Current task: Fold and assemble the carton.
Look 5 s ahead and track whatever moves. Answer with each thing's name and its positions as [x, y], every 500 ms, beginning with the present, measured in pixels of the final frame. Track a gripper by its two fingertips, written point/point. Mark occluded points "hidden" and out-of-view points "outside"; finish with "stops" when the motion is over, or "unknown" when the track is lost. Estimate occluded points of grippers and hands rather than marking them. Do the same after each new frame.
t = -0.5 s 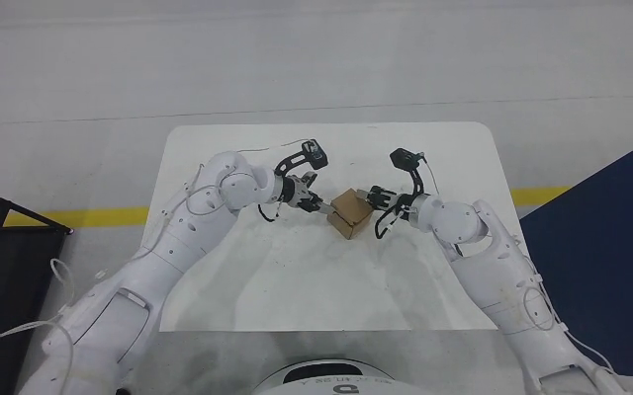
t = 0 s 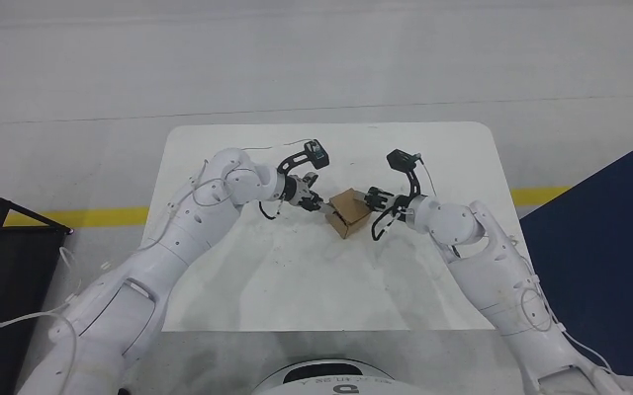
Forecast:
robot's left gripper: [313, 180]/[335, 217] [308, 180]/[331, 216] [312, 180]/[334, 217] [306, 180]/[329, 215] [311, 176]/[334, 212] [315, 178]/[336, 215] [313, 166]/[335, 201] [285, 164]/[309, 197] [271, 171]/[297, 204] stops
robot's right gripper: [351, 193]/[367, 196] [351, 195]/[368, 198] [351, 197]/[368, 200] [352, 197]/[369, 199] [352, 197]/[369, 199] [353, 193]/[371, 196] [362, 177]/[378, 181] [352, 185]/[353, 185] [344, 194]/[345, 194] [344, 188]/[345, 188] [352, 192]/[353, 192]

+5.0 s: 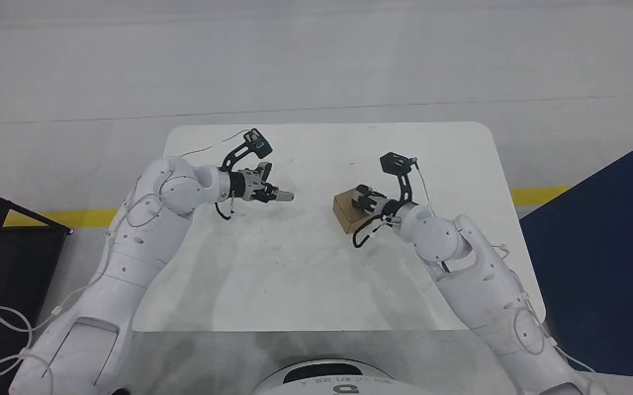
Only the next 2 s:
robot's left gripper: [268, 169]/[294, 203] [268, 169]/[294, 203] [269, 169]/[294, 203] [269, 169]/[295, 202] [304, 161]/[330, 200]
robot's right gripper: [352, 192]/[353, 192] [358, 185]/[358, 185] [374, 222]/[375, 222] [384, 208]/[384, 208] [429, 206]/[429, 207]

